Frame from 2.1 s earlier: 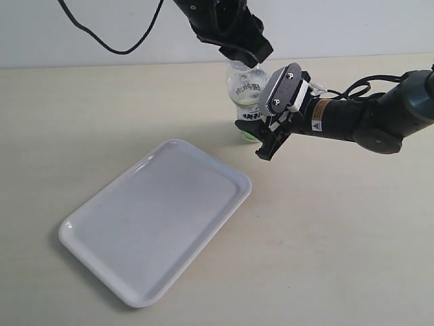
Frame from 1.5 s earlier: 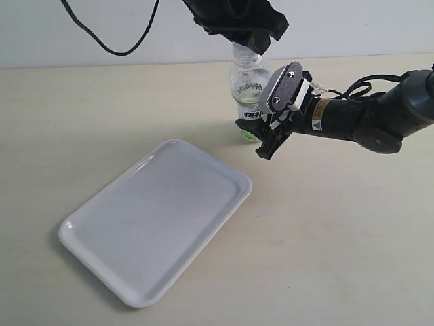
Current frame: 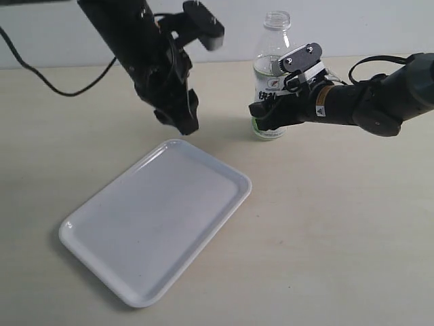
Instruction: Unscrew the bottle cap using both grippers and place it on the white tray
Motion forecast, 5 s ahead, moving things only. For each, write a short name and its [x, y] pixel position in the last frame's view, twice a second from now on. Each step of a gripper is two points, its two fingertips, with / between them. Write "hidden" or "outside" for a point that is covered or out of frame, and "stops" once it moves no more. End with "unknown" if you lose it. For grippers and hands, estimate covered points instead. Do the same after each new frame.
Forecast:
robot's left gripper: [185, 111]/[197, 131] [177, 168]/[186, 189] [176, 172]/[188, 207] [166, 165]/[172, 211] [166, 165]/[173, 210] [170, 157]/[177, 203] [164, 145]/[174, 190] [163, 126]/[177, 172] [165, 106]/[189, 145] [139, 108]/[159, 151] [142, 110]/[162, 148]
robot's right gripper: [251, 110]/[275, 96] [251, 110]/[275, 96] [251, 110]/[275, 96] [243, 108]/[275, 89] [244, 100]/[282, 75] [251, 97]/[292, 75] [251, 92]/[293, 68] [259, 81]/[305, 52] [292, 74]/[351, 42] outside outside

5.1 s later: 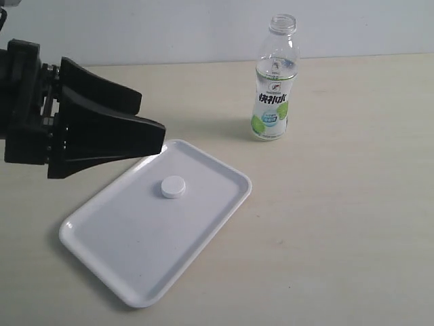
robot's left gripper: [142, 105]/[163, 142] [150, 116]/[150, 117] [101, 155]/[101, 156] [1, 189]/[2, 189] outside outside outside outside outside outside outside
robot's right gripper: outside outside [390, 133]/[391, 133] [423, 153]/[423, 153] [423, 153]/[423, 153] outside outside outside stops

